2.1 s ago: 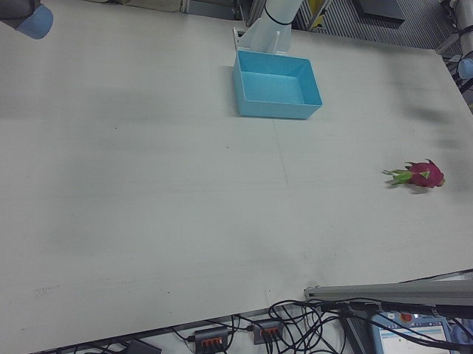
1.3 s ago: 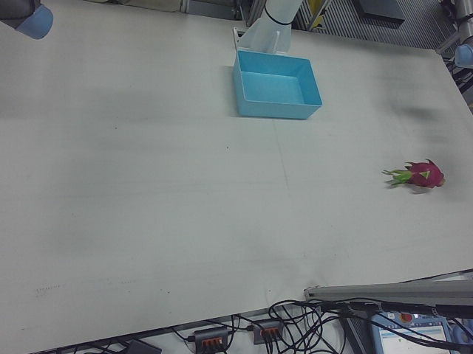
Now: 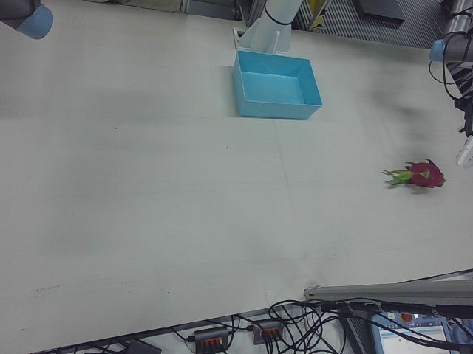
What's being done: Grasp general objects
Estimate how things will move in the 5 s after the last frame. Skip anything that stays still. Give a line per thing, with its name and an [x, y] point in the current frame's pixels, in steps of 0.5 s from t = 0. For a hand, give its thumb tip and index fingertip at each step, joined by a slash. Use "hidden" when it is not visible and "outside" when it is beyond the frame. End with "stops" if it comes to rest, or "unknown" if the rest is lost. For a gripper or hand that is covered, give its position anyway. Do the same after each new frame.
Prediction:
white five-fingered robot hand: [460, 131]/[457, 164] [450, 136]/[447, 171] [447, 145]/[447, 182] [441, 150]/[440, 187] [435, 154]/[433, 191] [430, 158]/[426, 194] [428, 160]/[422, 196] [426, 163]/[418, 197] [424, 165]/[417, 192] [422, 168]/[416, 186] [418, 164]/[412, 177]

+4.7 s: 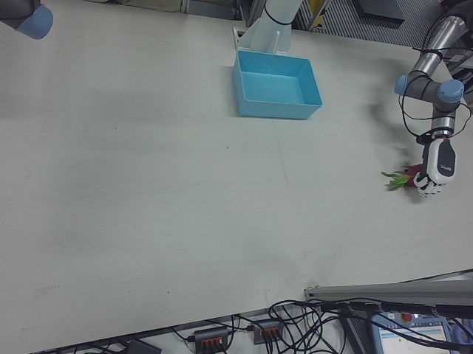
red dragon fruit: [415, 177] [407, 167] [399, 158] [377, 129] [349, 92] [328, 65] [318, 55] [307, 47] [297, 58] [286, 70] [276, 80]
white five-fingered robot hand: [421, 169]/[416, 183] [415, 160]/[408, 172] [408, 152]/[399, 161] [386, 126]/[374, 134] [357, 92]/[342, 99] [335, 68]/[318, 74] [324, 58]/[307, 63] [315, 51]/[299, 56] [340, 66]/[330, 78] [365, 82]/[361, 101] [390, 99]/[394, 125]

